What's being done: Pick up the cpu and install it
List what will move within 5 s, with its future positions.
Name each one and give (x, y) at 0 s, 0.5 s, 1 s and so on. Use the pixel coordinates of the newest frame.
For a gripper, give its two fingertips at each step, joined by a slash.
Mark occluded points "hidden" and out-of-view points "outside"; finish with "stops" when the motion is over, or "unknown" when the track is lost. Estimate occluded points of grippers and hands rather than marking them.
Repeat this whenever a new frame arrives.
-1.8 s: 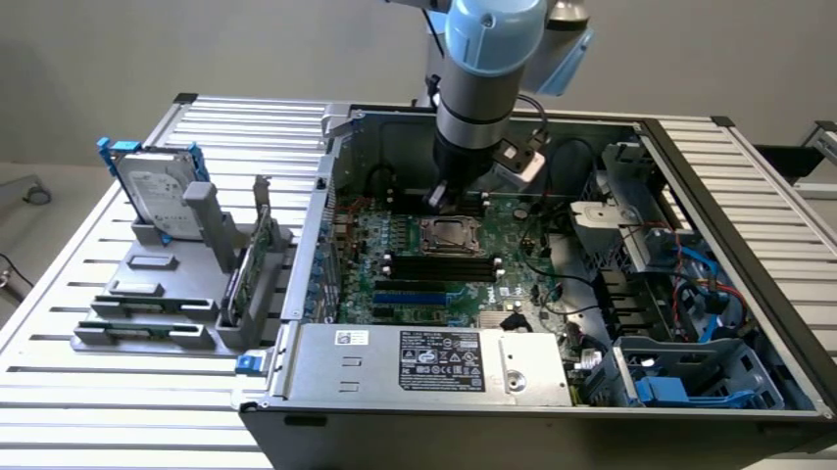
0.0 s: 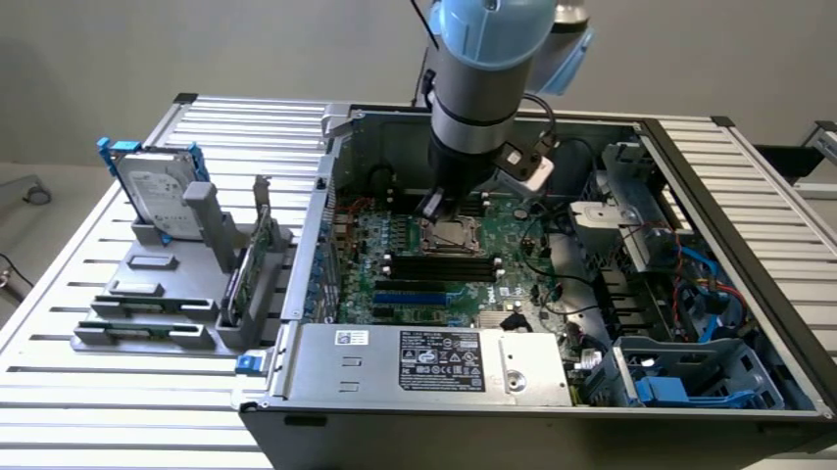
gripper: (450, 215)/(450, 215) (447, 217)/(447, 217) (438, 219)/(438, 219) (432, 221)/(433, 220) (433, 223)/(433, 223) (434, 225)/(434, 224) (434, 227)/(435, 227) (432, 229)/(433, 229) (431, 230)/(431, 230) (428, 232)/(429, 231) (424, 232)/(424, 231)

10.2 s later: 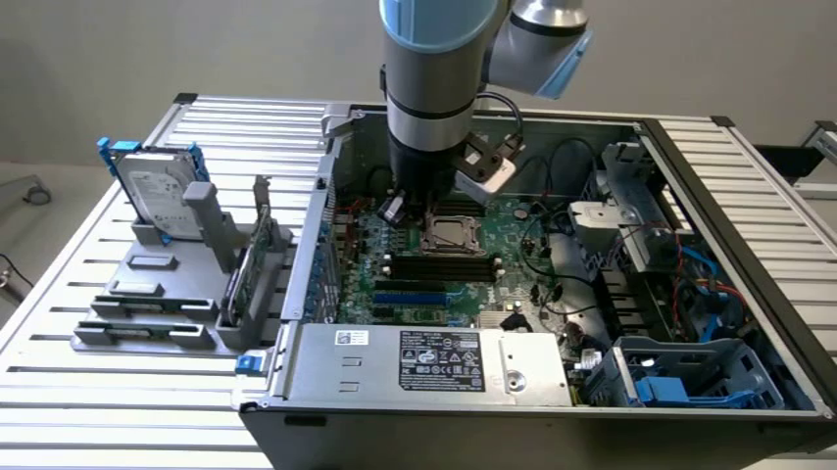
gripper: (423, 225)/(423, 225) (424, 227)/(425, 226) (426, 229)/(426, 229) (426, 234)/(427, 234) (426, 236)/(427, 236) (426, 239)/(426, 239) (424, 241)/(424, 241) stops

